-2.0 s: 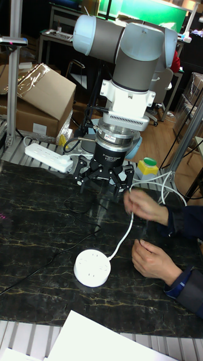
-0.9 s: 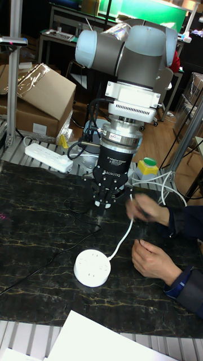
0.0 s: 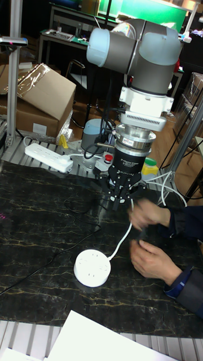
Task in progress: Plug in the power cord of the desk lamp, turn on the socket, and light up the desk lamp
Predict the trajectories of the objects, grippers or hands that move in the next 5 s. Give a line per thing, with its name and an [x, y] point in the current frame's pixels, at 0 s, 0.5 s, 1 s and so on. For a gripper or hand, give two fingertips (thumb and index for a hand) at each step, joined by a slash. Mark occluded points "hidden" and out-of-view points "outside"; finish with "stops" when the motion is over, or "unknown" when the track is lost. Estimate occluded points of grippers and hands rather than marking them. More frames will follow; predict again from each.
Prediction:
black power plug: [138, 235] [133, 237] [129, 238] [126, 238] [125, 215] [124, 200] [123, 200] [122, 200] [121, 201] [120, 202] [120, 203]
black two-finger gripper: [114, 209]/[117, 210] [112, 210]/[115, 211] [110, 210]/[113, 211] [104, 208]/[107, 209] [100, 208]/[103, 209] [103, 208]/[106, 208] [115, 208]/[118, 208] [128, 207]/[131, 208] [124, 206]/[131, 206] [119, 205]/[131, 204] [117, 204]/[132, 203]
hand on the right: [133, 210]/[131, 220] [132, 216]/[129, 227] [131, 219]/[128, 230] [129, 215]/[128, 226] [128, 204]/[124, 212] [127, 199]/[122, 203] [126, 201]/[120, 203] [125, 202]/[118, 203] [125, 207]/[118, 207] [126, 211]/[119, 212] [126, 211]/[120, 211]
hand on the left: [140, 241]/[133, 240] [140, 242]/[131, 241] [141, 242]/[130, 241] [144, 240]/[131, 236] [141, 241]/[133, 238] [140, 242]/[135, 239] [140, 241]/[136, 239] [141, 241]/[136, 239] [140, 241]/[132, 241] [139, 241]/[127, 243] [139, 241]/[126, 243]

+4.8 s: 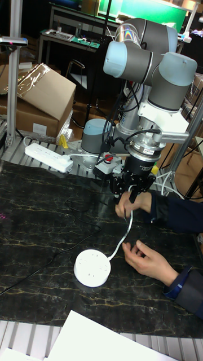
black power plug: [120, 202] [121, 204] [122, 205] [124, 206] [127, 208] [129, 210] [130, 211] [130, 212] [129, 213] [125, 220] [121, 224]
round white power socket: [92, 268] [92, 268] [92, 268] [92, 268] [92, 268] [92, 268] [92, 268] [92, 268] [92, 268] [92, 268] [102, 265]
black two-finger gripper: [116, 204]/[132, 203] [117, 204]/[133, 203] [119, 204]/[134, 203] [121, 207]/[134, 207] [123, 211]/[134, 211] [124, 213]/[134, 213] [126, 214]/[134, 215] [126, 215]/[134, 216] [125, 216]/[133, 216] [121, 221]/[129, 223] [118, 225]/[126, 227]
hand on the right: [126, 213]/[119, 214] [127, 207]/[120, 206] [128, 200]/[121, 198] [130, 199]/[122, 197] [132, 200]/[123, 196] [133, 200]/[123, 197] [133, 201]/[121, 200] [132, 202]/[121, 203] [132, 204]/[121, 206] [125, 218]/[116, 218] [136, 227]/[128, 227]
hand on the left: [138, 241]/[124, 244] [140, 240]/[128, 241] [141, 238]/[133, 238] [142, 238]/[134, 238] [142, 238]/[134, 238] [142, 238]/[134, 238] [142, 238]/[134, 238] [142, 238]/[135, 238] [143, 238]/[136, 238] [149, 235]/[143, 240] [149, 236]/[144, 240]

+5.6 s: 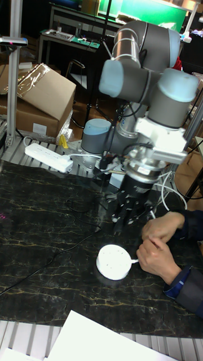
black power plug: [118, 228] [107, 236] [105, 242] [103, 249] [102, 253] [101, 253] [97, 248] [96, 241] [95, 241] [95, 247] [96, 249]
round white power socket: [114, 262] [90, 269] [87, 272] [85, 275] [83, 278] [86, 275] [92, 272] [93, 272] [94, 272] stops
black two-finger gripper: [114, 229]/[122, 232] [103, 237]/[111, 239] [101, 244]/[110, 245] [99, 250]/[108, 251] [98, 255]/[107, 256] [97, 255]/[106, 256] [93, 249]/[102, 251] [91, 243]/[100, 245] [90, 243]/[100, 245] [91, 250]/[101, 252] [91, 251]/[101, 253]
hand on the right: [150, 239]/[143, 239] [137, 242]/[128, 247] [133, 241]/[124, 245] [128, 241]/[120, 242] [124, 240]/[117, 240] [120, 234]/[114, 235] [117, 228]/[112, 227] [117, 226]/[113, 225] [118, 224]/[114, 224] [120, 222]/[115, 224] [120, 223]/[116, 224]
hand on the left: [150, 236]/[145, 241] [149, 236]/[144, 241] [149, 236]/[144, 241] [149, 236]/[144, 241] [149, 236]/[144, 241] [148, 236]/[143, 241] [138, 247]/[131, 249] [127, 249]/[120, 250] [122, 250]/[115, 249] stops

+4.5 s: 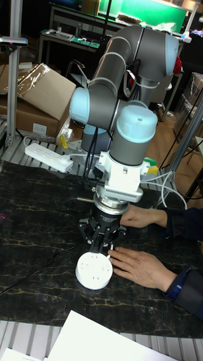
black power plug: [95, 247] [96, 249] [96, 250] [95, 251] [95, 252] [95, 253] [94, 254] [94, 255] [94, 256] stops
black two-finger gripper: [91, 250]/[101, 252] [91, 251]/[101, 253] [91, 253]/[101, 255] [91, 253]/[100, 255] [90, 254]/[100, 256] [90, 255]/[100, 257] [89, 256]/[99, 258] [89, 257]/[99, 259] [89, 260]/[97, 261] [90, 262]/[95, 263] [90, 265]/[93, 266]
hand on the right: [120, 222]/[115, 224] [120, 223]/[116, 224] [121, 224]/[116, 225] [121, 226]/[118, 226] [122, 228]/[119, 228] [123, 229]/[119, 229] [123, 229]/[120, 230] [124, 230]/[120, 231] [124, 230]/[120, 232] [125, 231]/[120, 233] [125, 231]/[120, 234]
hand on the left: [123, 250]/[115, 248] [123, 250]/[115, 249] [123, 250]/[115, 249] [123, 251]/[116, 250] [124, 252]/[116, 251] [125, 251]/[118, 251] [130, 251]/[122, 250] [134, 250]/[127, 249] stops

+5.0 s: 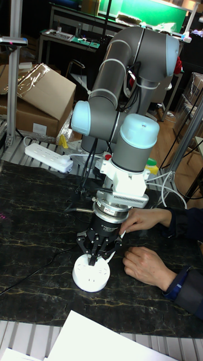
black two-finger gripper: [90, 265]/[93, 266] [91, 267]/[94, 267] [92, 269]/[95, 270] [92, 272]/[95, 272] [91, 271]/[94, 272] [90, 270]/[93, 271] [89, 270]/[92, 270] [91, 271]/[94, 272] [92, 273]/[95, 273] stops

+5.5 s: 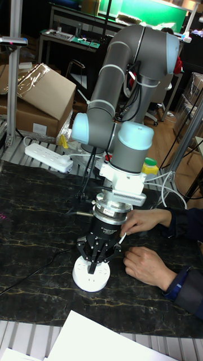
round white power socket: [91, 273] [91, 273] [91, 273] [91, 273] [91, 273] [92, 272] [92, 272] [92, 272] [91, 271] [90, 270] [89, 269]
black two-finger gripper: [89, 273]/[93, 274] [90, 269]/[93, 270] [92, 270]/[95, 272] [93, 272]/[96, 274] [94, 273]/[97, 274] [99, 270]/[102, 271] [103, 267]/[106, 268] [100, 270]/[103, 271] [93, 269]/[96, 270] [87, 263]/[90, 264] [81, 257]/[84, 259]
hand on the right: [127, 233]/[121, 236] [127, 233]/[121, 236] [127, 233]/[121, 236] [127, 233]/[121, 236] [127, 233]/[122, 236] [127, 233]/[122, 236] [127, 233]/[122, 235] [128, 233]/[122, 235] [128, 234]/[122, 236] [128, 235]/[122, 238] [128, 236]/[122, 240]
hand on the left: [136, 249]/[129, 249] [136, 249]/[129, 249] [136, 249]/[129, 249] [136, 249]/[129, 249] [136, 249]/[129, 249] [136, 249]/[129, 249] [136, 249]/[129, 249] [136, 249]/[129, 249] [135, 251]/[125, 251] [133, 252]/[119, 253] [131, 254]/[113, 256]

